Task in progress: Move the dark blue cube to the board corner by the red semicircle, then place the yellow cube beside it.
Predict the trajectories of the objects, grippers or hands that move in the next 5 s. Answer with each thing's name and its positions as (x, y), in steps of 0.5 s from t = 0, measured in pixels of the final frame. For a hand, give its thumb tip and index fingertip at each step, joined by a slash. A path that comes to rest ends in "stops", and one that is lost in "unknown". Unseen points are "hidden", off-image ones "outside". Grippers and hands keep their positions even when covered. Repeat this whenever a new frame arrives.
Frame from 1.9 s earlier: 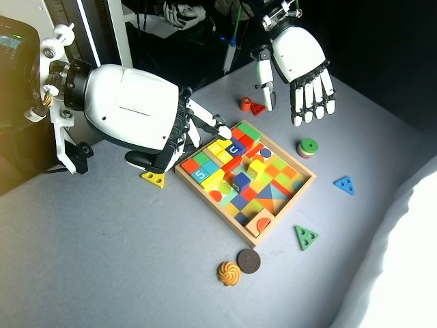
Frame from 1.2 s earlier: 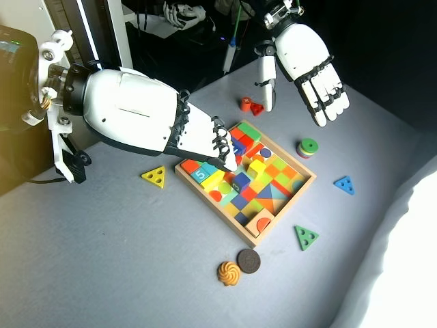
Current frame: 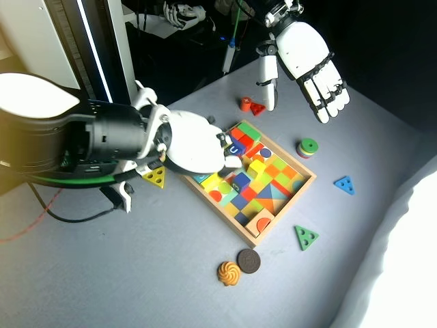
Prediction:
left robot hand: (226, 142)/(238, 161) (221, 153)/(231, 166) (230, 166)/(241, 177) (236, 169)/(251, 179) (235, 173)/(249, 181) (235, 175)/(248, 182) (234, 176)/(247, 182) (234, 177)/(246, 184) (235, 182)/(247, 190) (236, 192)/(249, 199) (237, 199)/(249, 206)
right robot hand: (270, 109)/(324, 122) (277, 107)/(333, 117) stops

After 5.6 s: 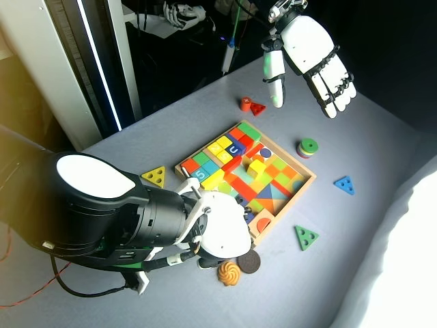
left robot hand: (238, 208)/(249, 216) (243, 205)/(258, 213) (254, 187)/(271, 194) (257, 162)/(276, 167) (251, 158)/(269, 164) (249, 160)/(265, 165) (249, 162)/(264, 167) (250, 163)/(264, 167) (249, 163)/(263, 167) (251, 172)/(265, 178) (252, 182)/(266, 187)

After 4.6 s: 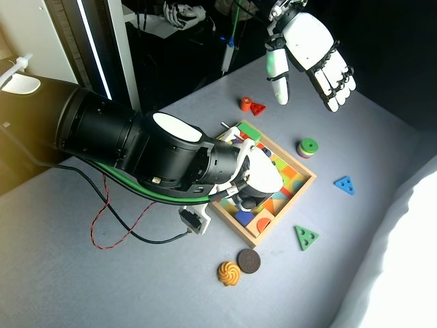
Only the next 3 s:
left robot hand: (251, 174)/(265, 180) (252, 184)/(266, 189) (253, 193)/(266, 198) (251, 199)/(265, 204) (250, 201)/(264, 206) (255, 198)/(271, 204) (264, 193)/(283, 199)

